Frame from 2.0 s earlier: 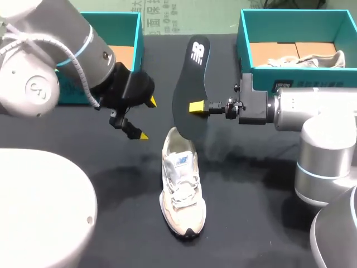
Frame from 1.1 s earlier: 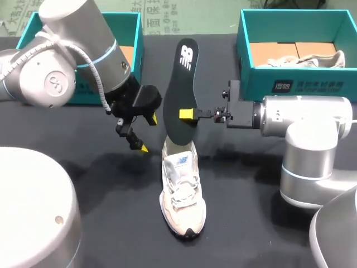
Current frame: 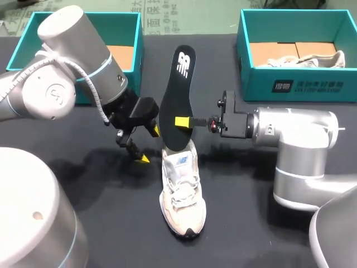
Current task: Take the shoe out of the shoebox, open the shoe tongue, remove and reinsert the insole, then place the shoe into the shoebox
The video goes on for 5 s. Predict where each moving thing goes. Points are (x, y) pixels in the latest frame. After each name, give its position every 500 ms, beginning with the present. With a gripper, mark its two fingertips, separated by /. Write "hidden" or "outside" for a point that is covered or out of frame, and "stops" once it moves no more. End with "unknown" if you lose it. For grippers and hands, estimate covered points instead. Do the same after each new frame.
black insole with white logo: (177, 100) (180, 102) (184, 104) (184, 108) (181, 114) (179, 119) (178, 124) (178, 128) (177, 130) (176, 128) (174, 127)
robot's right gripper: (176, 120)/(176, 120) (178, 121)/(178, 120) (180, 123)/(180, 122) (181, 128)/(181, 127) (179, 133)/(179, 132) (177, 141)/(177, 140) (177, 149)/(177, 148) (174, 154)/(175, 154) (176, 152)/(176, 152) (176, 152)/(176, 150) (174, 150)/(174, 148)

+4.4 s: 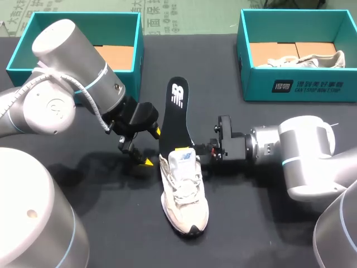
black insole with white logo: (176, 128) (173, 127) (175, 127) (176, 126) (179, 136) (179, 138) (179, 140) (179, 142) (180, 148) (181, 154) (182, 155)
robot's right gripper: (175, 152)/(176, 150) (174, 151)/(175, 149) (171, 145)/(171, 143) (170, 139)/(171, 137) (173, 148)/(173, 148) (173, 154)/(173, 154) (170, 150)/(171, 148) (171, 142)/(171, 140) (172, 150)/(172, 150) (172, 156)/(173, 155) (169, 152)/(171, 149)

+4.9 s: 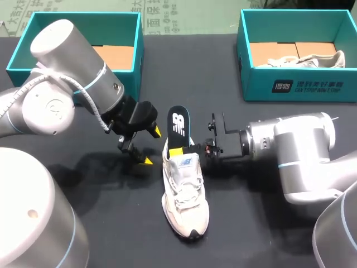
black insole with white logo: (182, 154) (182, 159) (182, 163) (182, 168) (182, 167) (182, 171) (183, 177) (183, 179) (183, 183) stops
robot's right gripper: (170, 153)/(171, 151) (168, 145)/(170, 142) (170, 142)/(170, 142) (170, 155)/(170, 155) (167, 145)/(169, 144) (171, 144)/(172, 144) (170, 156)/(171, 156) (168, 148)/(171, 146) (174, 147)/(174, 146) (170, 154)/(170, 154) (169, 144)/(172, 143)

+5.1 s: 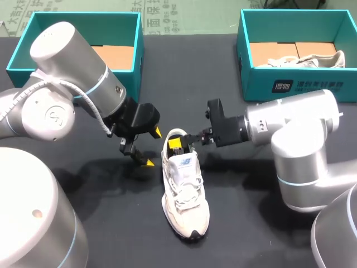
robot's left gripper: (158, 138)/(152, 163) (157, 136)/(151, 161) (148, 131)/(141, 156) (134, 121)/(126, 146) (121, 108)/(110, 132) (101, 94)/(83, 117) (94, 89)/(73, 111) stops
robot's right gripper: (169, 144)/(172, 142) (172, 140)/(176, 138) (182, 131)/(186, 130) (197, 119)/(202, 119) (196, 111)/(203, 112) (185, 115)/(186, 115) (181, 119)/(182, 119) (169, 130)/(170, 131) (169, 134)/(170, 134) (177, 145)/(178, 145) (179, 152)/(180, 152)

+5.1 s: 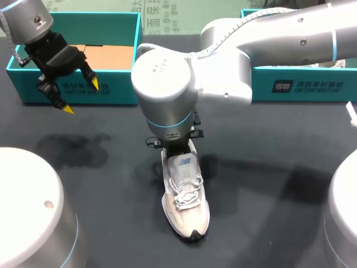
robot's right gripper: (178, 151)/(179, 151) (174, 154)/(175, 154) (179, 150)/(180, 150) (179, 160)/(180, 160) (179, 162)/(180, 162) (177, 166)/(178, 166) (178, 159)/(179, 159) (177, 164)/(190, 163) (162, 168)/(192, 166) (161, 170)/(192, 168) (164, 170)/(195, 165)

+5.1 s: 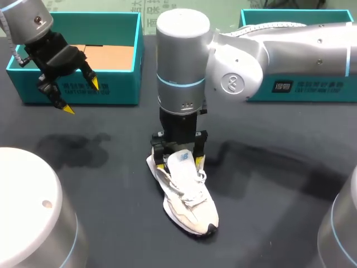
robot's right gripper: (163, 169)/(193, 164) (154, 170)/(183, 160) (154, 167)/(183, 157) (158, 162)/(188, 151) (163, 171)/(195, 158) (176, 179)/(196, 171) (174, 180)/(193, 171) (175, 175)/(188, 169) (172, 170)/(185, 163) (168, 161)/(180, 153) (163, 153)/(176, 129)

